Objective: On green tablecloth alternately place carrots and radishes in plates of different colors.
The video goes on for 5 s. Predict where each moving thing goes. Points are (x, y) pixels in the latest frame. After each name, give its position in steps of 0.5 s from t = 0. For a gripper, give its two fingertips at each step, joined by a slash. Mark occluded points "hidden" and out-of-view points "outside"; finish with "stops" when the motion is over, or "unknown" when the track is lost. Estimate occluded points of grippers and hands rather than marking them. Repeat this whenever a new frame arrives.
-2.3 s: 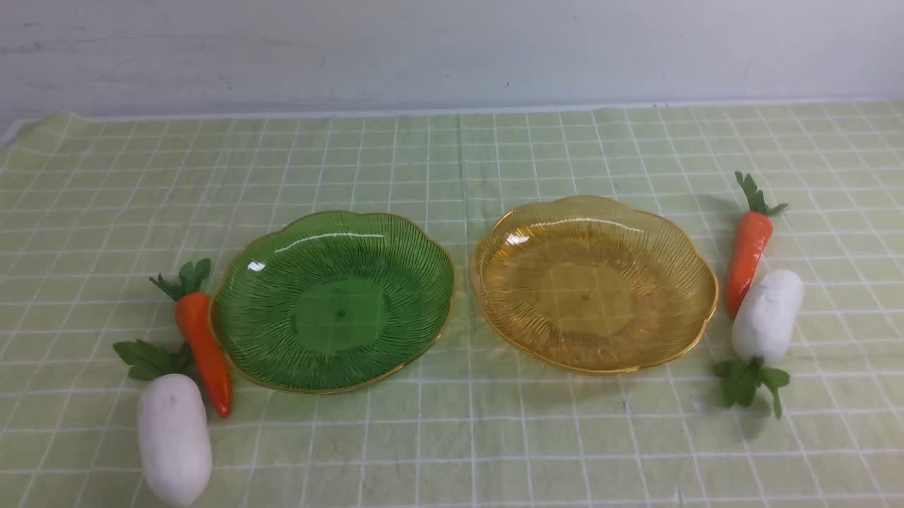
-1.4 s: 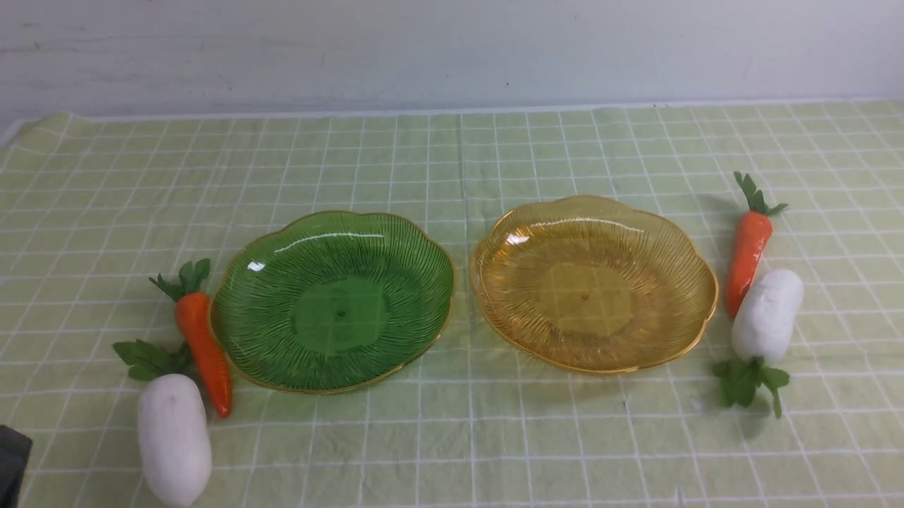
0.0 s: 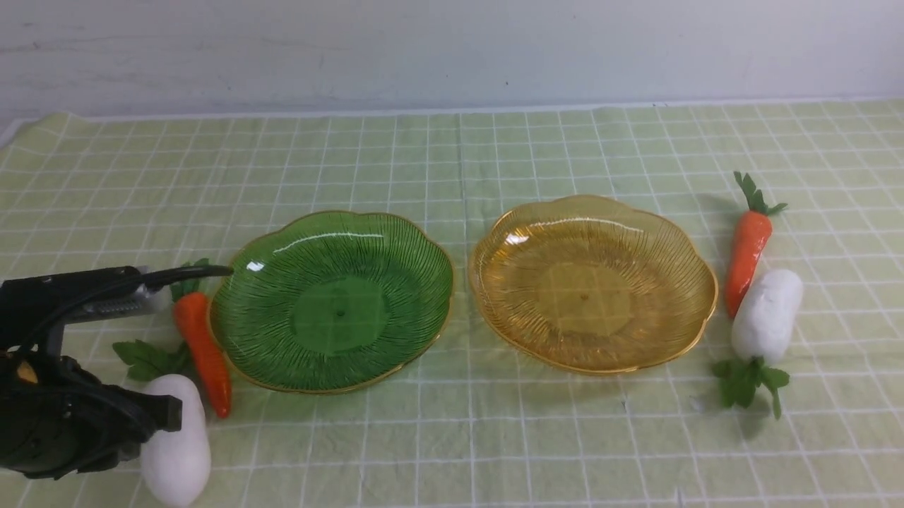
white radish with green leaves: (169, 428) (169, 428) (145, 422) (281, 214) (332, 312) (332, 312) (333, 312) (325, 312) (313, 313) stops
white radish with green leaves: (764, 333) (764, 333) (764, 333) (764, 333) (767, 337) (612, 252) (474, 225) (392, 269) (370, 281) stops
orange carrot with green top: (201, 339) (201, 339) (202, 339) (196, 340) (196, 340) (196, 340) (196, 340) (196, 340) (194, 342) (181, 310) (305, 247)
robot's left gripper: (122, 448)/(130, 447) (126, 431)/(209, 422) (130, 464)/(188, 450) (257, 246)/(305, 245) (299, 303)/(360, 303) (245, 204)/(247, 204) (132, 293)/(132, 293) (119, 299)/(149, 286) (130, 317)/(185, 290) (161, 325)/(187, 311) (300, 134)/(327, 123)
robot's right gripper: outside (901, 401)/(901, 401) (866, 377)/(866, 377) (842, 270)/(859, 274) (747, 311)/(815, 334) (729, 205)/(775, 219) (398, 227)/(439, 228) (387, 250)/(437, 249) (484, 108)/(532, 109) outside (843, 58)/(858, 58)

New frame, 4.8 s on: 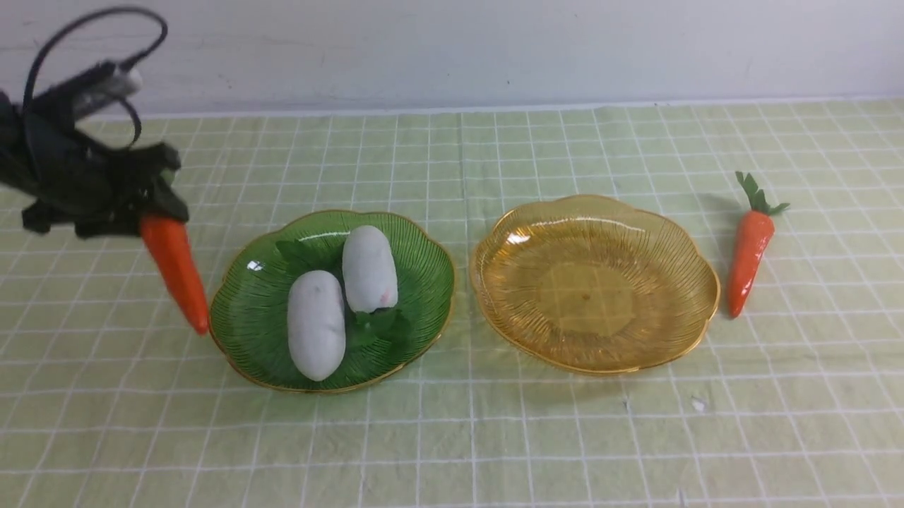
orange carrot with green top: (169, 258) (509, 230) (533, 291) (538, 303) stops
orange carrot with green top: (750, 247) (750, 247) (749, 250) (686, 266) (608, 283) (577, 291) stops
robot's left gripper: (155, 236)/(183, 224) (515, 189)/(543, 185) (519, 239)/(576, 235) (437, 116)/(439, 116) (311, 84)/(311, 84) (164, 276)/(164, 276) (111, 332)/(111, 332) (94, 351)/(94, 351) (47, 423)/(47, 423) (27, 412)/(27, 412) outside
robot's right gripper: outside (765, 195)/(795, 200) (727, 267)/(766, 276) (753, 148)/(774, 154) (607, 254)/(642, 256) (715, 125)/(755, 124) outside outside stops

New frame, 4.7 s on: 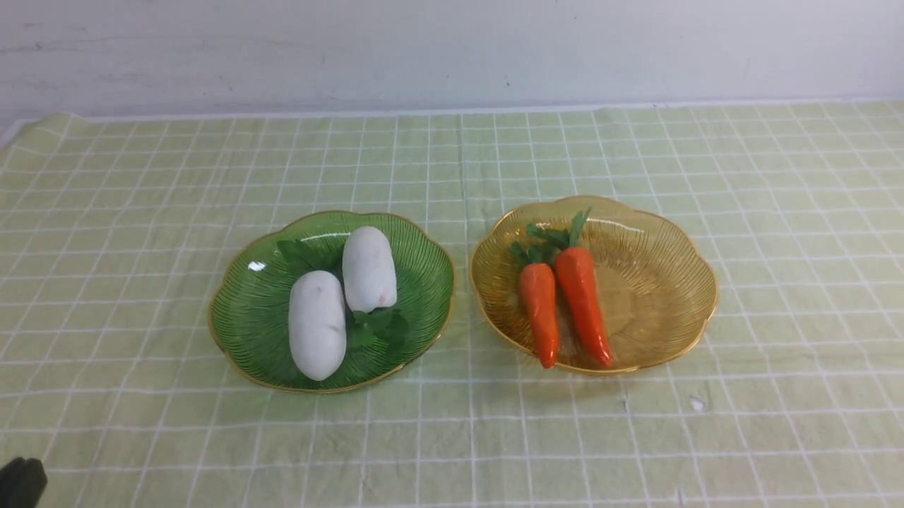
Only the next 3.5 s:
robot's left gripper: (33, 469)/(33, 469) outside stops

